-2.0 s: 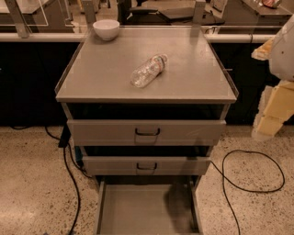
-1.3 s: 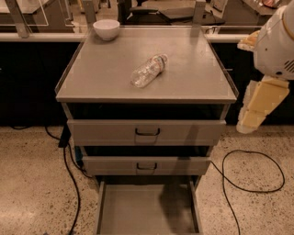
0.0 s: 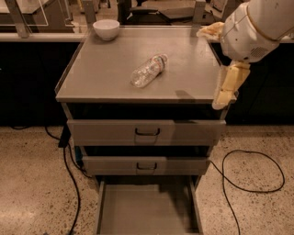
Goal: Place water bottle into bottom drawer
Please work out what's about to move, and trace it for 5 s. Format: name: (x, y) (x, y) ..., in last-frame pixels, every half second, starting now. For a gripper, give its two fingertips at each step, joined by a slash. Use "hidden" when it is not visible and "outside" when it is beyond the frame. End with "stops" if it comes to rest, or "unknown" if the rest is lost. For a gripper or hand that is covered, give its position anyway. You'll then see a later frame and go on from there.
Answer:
robot gripper with yellow fingers: (197, 34)/(217, 107) (187, 33)/(208, 102) (183, 33)/(203, 100) (177, 33)/(198, 98) (161, 31)/(185, 93) (142, 29)/(170, 88) (130, 33)/(162, 88) (124, 35)/(158, 88) (124, 37)/(160, 88) (125, 40)/(163, 86) (126, 42)/(164, 84)

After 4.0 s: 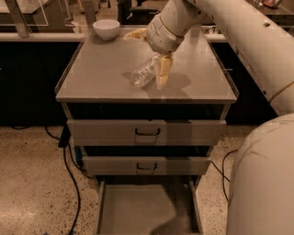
clear plastic water bottle: (149, 71) (149, 71) (149, 71) (149, 71) (149, 71) (148, 71) (145, 70) (142, 67) (142, 67) (143, 64) (144, 61)
robot gripper with yellow fingers: (124, 37)/(160, 88) (125, 40)/(163, 86) (126, 42)/(164, 84) (127, 43)/(164, 83) (128, 44)/(164, 81) (129, 47)/(160, 81) (133, 56)/(152, 78) (135, 60)/(147, 74) (136, 59)/(145, 73) (136, 56)/(146, 71) (136, 53)/(147, 68)

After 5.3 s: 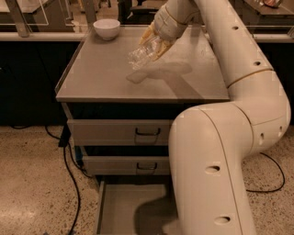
clear plastic water bottle: (147, 52) (152, 43) (162, 38) (168, 48) (171, 45) (181, 45) (199, 50) (209, 70) (213, 79) (215, 82) (216, 84)
robot gripper with yellow fingers: (140, 44)/(152, 60) (146, 33)/(159, 51) (155, 28)/(169, 48) (161, 39)/(175, 58) (164, 35)/(178, 55) (174, 33)/(187, 55) (190, 38)/(205, 60) (199, 59)/(214, 80) (204, 68)/(219, 88) (206, 70)/(221, 91) (209, 73)/(224, 94)

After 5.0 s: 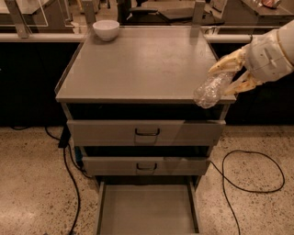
clear plastic water bottle: (216, 84) (211, 97) (205, 110) (195, 123) (195, 133) (201, 145) (206, 165) (199, 172) (191, 179) (186, 185) (187, 192)
robot gripper with yellow fingers: (209, 73)/(224, 94) (203, 86)/(218, 107) (198, 99)/(213, 120) (189, 112)/(203, 134) (188, 123)/(202, 144) (195, 136)/(208, 156) (201, 157)/(213, 175) (194, 165)/(205, 181) (186, 173)/(196, 187) (182, 180)/(191, 193) (182, 187)/(190, 200)

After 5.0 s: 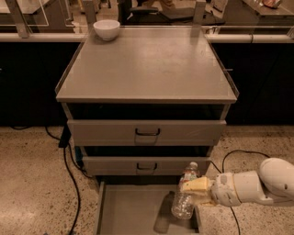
clear plastic water bottle: (187, 192) (181, 197) (176, 202) (172, 204) (168, 205) (163, 206) (157, 205) (156, 208) (155, 214) (155, 216) (158, 210)
robot gripper with yellow fingers: (182, 187)/(190, 200) (177, 193)/(185, 205) (173, 199)/(179, 210) (169, 201)/(176, 211) (166, 202)/(172, 213) (162, 203)/(167, 213) (155, 202)/(159, 211) (153, 207)/(159, 214) (151, 212)/(160, 219) (151, 213)/(159, 221) (156, 207)/(161, 216)

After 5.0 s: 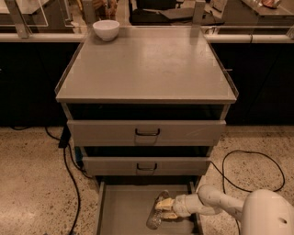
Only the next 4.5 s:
clear plastic water bottle: (158, 210) (157, 214) (153, 218) (154, 218) (153, 215) (153, 211) (156, 207) (153, 214) stops
robot gripper with yellow fingers: (156, 207)/(161, 216) (154, 211)/(159, 220) (147, 216)/(154, 225) (149, 217)/(155, 226) (148, 214)/(155, 222) (148, 209)/(154, 217) (150, 207)/(156, 214) (148, 214)/(155, 222) stops

